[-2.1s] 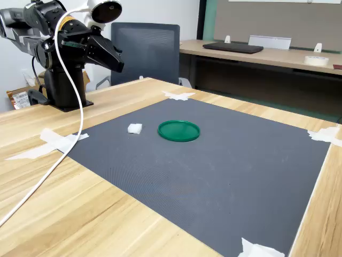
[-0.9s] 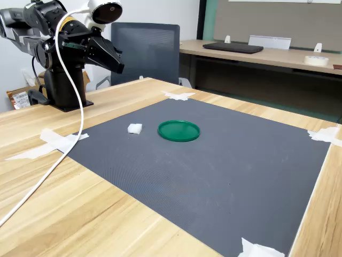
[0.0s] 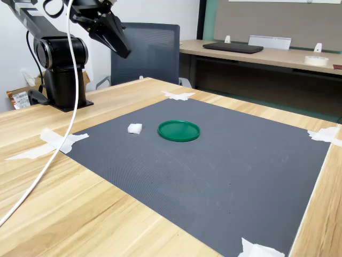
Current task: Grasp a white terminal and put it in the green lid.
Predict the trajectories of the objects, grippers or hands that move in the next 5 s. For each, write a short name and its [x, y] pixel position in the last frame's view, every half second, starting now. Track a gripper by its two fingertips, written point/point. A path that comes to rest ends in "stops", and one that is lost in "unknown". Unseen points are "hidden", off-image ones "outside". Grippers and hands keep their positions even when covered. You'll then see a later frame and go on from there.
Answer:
black robot gripper: [126, 56]/[128, 55] [118, 66]/[122, 64] [128, 64]/[130, 63] [131, 73]/[133, 71] [131, 87]/[133, 85] [134, 90]/[137, 84] [127, 98]/[131, 91] [124, 110]/[127, 101] [124, 117]/[127, 108] [127, 125]/[130, 116] [130, 133]/[132, 123]

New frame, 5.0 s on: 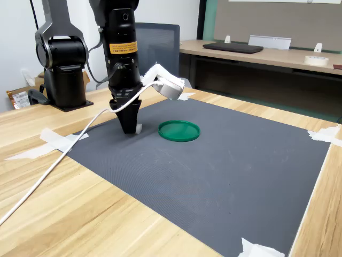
white terminal block: [135, 128] [135, 128] [135, 129] [136, 112] [145, 84] [159, 65] hidden hidden hidden hidden [180, 128]
black robot gripper: [130, 133]/[132, 123] [132, 136]/[134, 126] [133, 135]/[134, 129] [133, 117]/[134, 112] [142, 87]/[143, 83] [160, 75]/[161, 72] [171, 92]/[170, 88] [182, 109]/[180, 104] [182, 113]/[178, 107] [183, 118]/[177, 110] [183, 122]/[176, 112]

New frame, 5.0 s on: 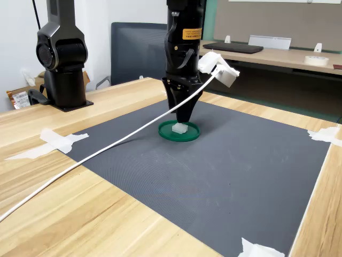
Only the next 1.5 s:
black robot gripper: [183, 122]/[176, 112] [169, 94]/[166, 87] [156, 66]/[156, 62] [142, 39]/[145, 36]

